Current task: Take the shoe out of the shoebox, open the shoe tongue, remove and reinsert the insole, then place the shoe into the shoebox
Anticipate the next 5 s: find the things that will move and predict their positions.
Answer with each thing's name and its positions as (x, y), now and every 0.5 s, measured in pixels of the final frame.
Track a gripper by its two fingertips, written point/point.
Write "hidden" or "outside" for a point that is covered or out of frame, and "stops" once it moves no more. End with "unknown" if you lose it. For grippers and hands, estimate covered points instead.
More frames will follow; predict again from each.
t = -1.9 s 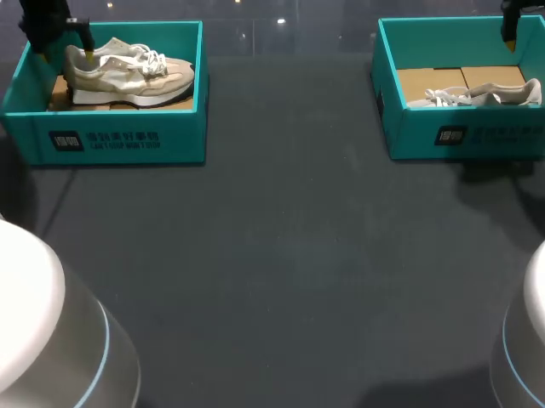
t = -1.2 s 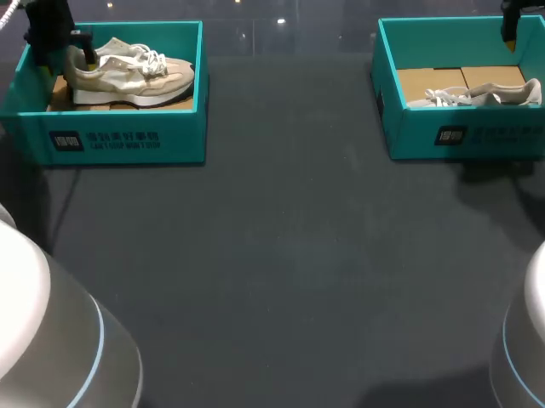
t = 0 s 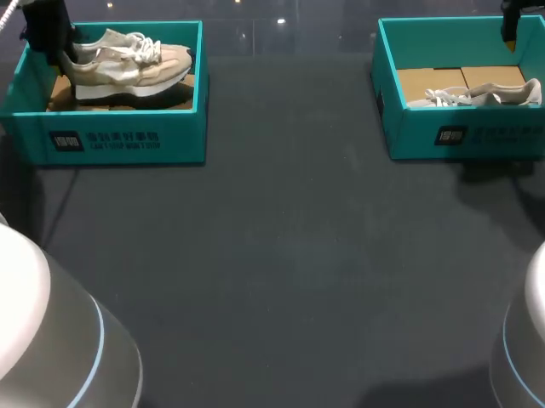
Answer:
beige and white sneaker: (126, 66) (107, 31) (110, 15) (127, 23) (156, 69) (190, 129) (213, 173) (245, 218) (255, 219) (278, 238) (293, 250)
robot's left gripper: (71, 74)/(64, 74) (48, 41)/(40, 41) (36, 15)/(28, 14) (52, 25)/(43, 25) (75, 73)/(65, 72) (105, 129)/(94, 128) (113, 144)/(102, 143) (156, 203)/(147, 201) (168, 206)/(158, 204) (192, 233)/(182, 233) (212, 247)/(203, 246)

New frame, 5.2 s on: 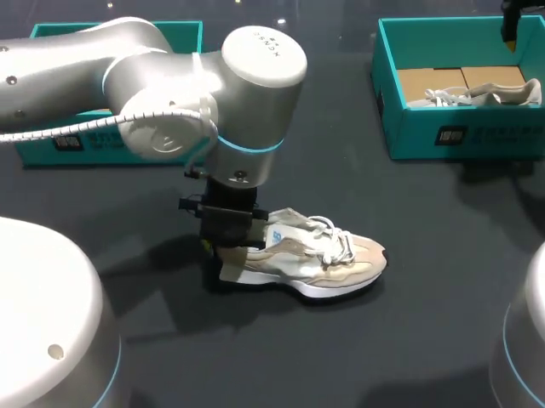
beige and white sneaker: (299, 254) (303, 260) (304, 264) stops
robot's left gripper: (218, 247)/(210, 246) (225, 252)/(217, 251) (231, 255)/(213, 253) (252, 243)/(204, 241) (219, 223)/(167, 232) (201, 211)/(152, 232) (193, 214)/(155, 245) (189, 220)/(164, 258) (189, 227)/(174, 268) (190, 232)/(183, 272) (199, 237)/(193, 275)

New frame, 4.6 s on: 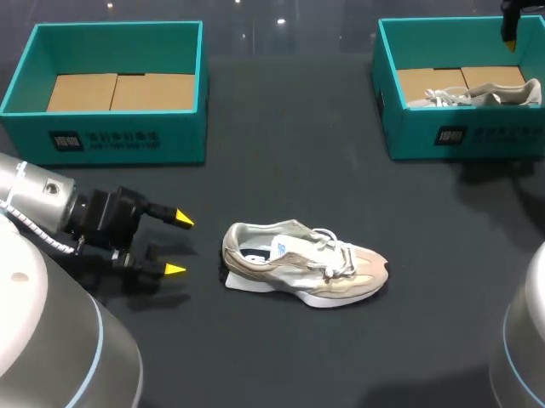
robot's left gripper: (191, 231)/(184, 271) (200, 235)/(193, 273) (204, 237)/(200, 274) (216, 238)/(214, 275) (228, 237)/(226, 273) (235, 238)/(232, 275) (242, 240)/(238, 276) (249, 242)/(244, 279) (256, 245)/(250, 281) (261, 247)/(255, 280) (261, 247)/(256, 280)

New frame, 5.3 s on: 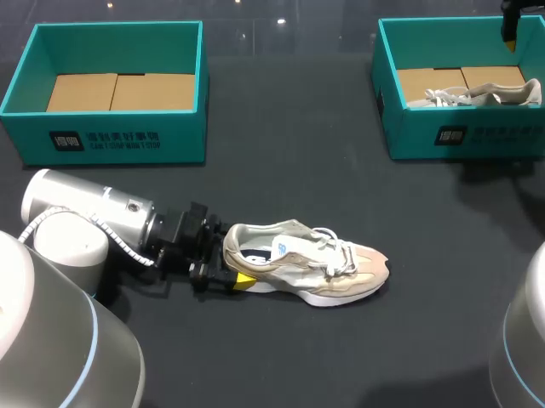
robot's right gripper: (513, 48)/outside (460, 60)/(512, 55) (382, 96)/(435, 94) (322, 131)/(376, 130) (285, 157)/(338, 154) (283, 160)/(336, 155) (273, 190)/(325, 181) (257, 232)/(307, 216) (258, 248)/(304, 229) (263, 249)/(308, 233) (264, 250)/(309, 235)

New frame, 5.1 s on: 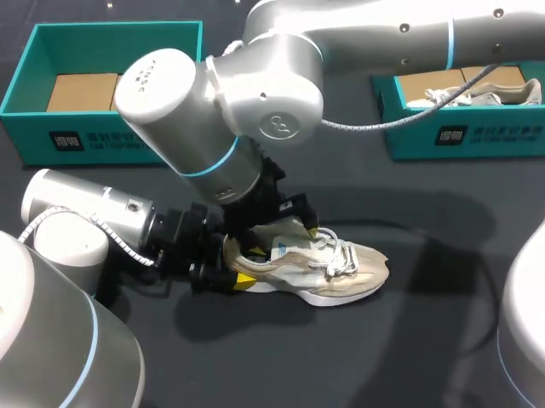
robot's right gripper: (266, 250)/(310, 235) (267, 256)/(309, 238) (276, 260)/(318, 243) (293, 253)/(329, 239) (301, 253)/(323, 246) (316, 250)/(327, 247) (328, 248)/(330, 248) (348, 242)/(350, 242) (353, 246)/(355, 246) (371, 258)/(373, 258) (378, 256)/(384, 256)

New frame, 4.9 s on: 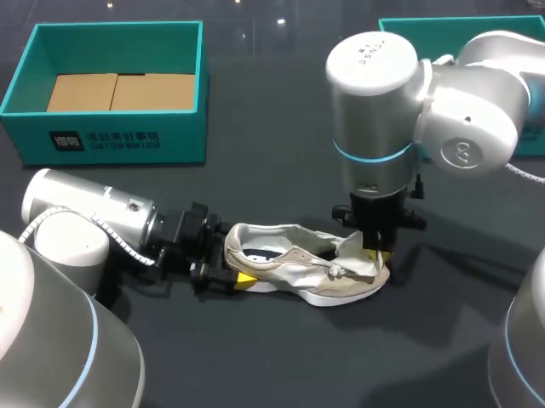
robot's right gripper: (378, 256)/(380, 256) (366, 253)/(402, 256) (367, 237)/(407, 235) (344, 209)/(369, 206) (309, 207)/(309, 207) (286, 209)/(286, 208) (266, 208)/(267, 207) (275, 221)/(275, 221) (272, 234)/(272, 234) (269, 240)/(269, 240) (266, 250)/(266, 250)

